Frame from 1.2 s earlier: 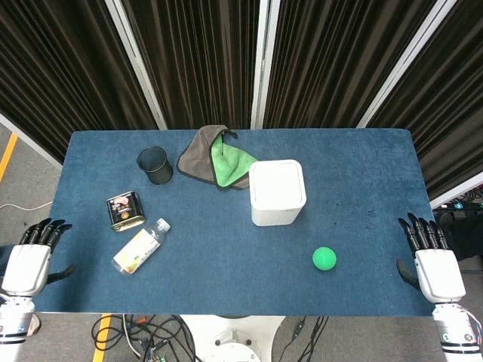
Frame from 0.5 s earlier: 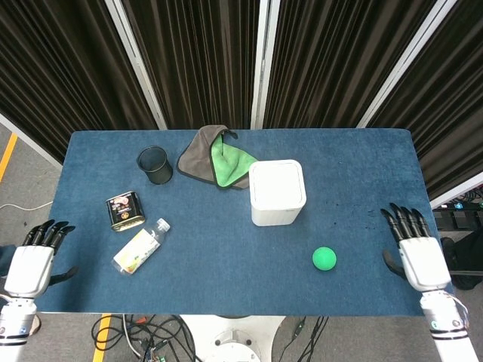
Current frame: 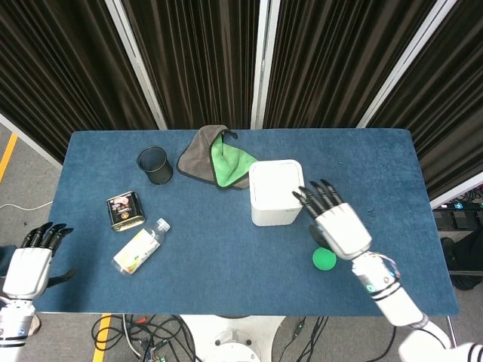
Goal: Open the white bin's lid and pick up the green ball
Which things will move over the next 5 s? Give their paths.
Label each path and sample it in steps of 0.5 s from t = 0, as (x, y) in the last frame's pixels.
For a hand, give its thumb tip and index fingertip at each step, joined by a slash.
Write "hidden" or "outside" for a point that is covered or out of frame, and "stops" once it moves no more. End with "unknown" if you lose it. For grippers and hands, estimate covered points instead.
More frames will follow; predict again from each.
green ball: (324, 259) (324, 259) (324, 259) (324, 259) (324, 259) (324, 259) (323, 257) (328, 237) (317, 194) (290, 190) (271, 195)
white bin lid: (277, 184) (277, 184) (277, 179) (277, 158) stops
left robot hand: (75, 271)/(73, 229) (74, 271)/(71, 230) (72, 272)/(70, 231) (72, 274)/(71, 232) (78, 273)/(75, 233) (75, 272)/(72, 233) (75, 274)/(72, 235) (75, 274)/(72, 235) (75, 274)/(73, 235) (73, 275)/(69, 236) (72, 276)/(68, 238)
right robot hand: (311, 226)/(293, 192) (295, 226)/(274, 194) (293, 223)/(273, 192) (309, 226)/(290, 192) (334, 269)/(315, 234) (329, 279)/(310, 248) (327, 270)/(312, 244) (331, 250)/(318, 224) (319, 210)/(306, 179) (296, 206)/(280, 165) (322, 224)/(314, 177)

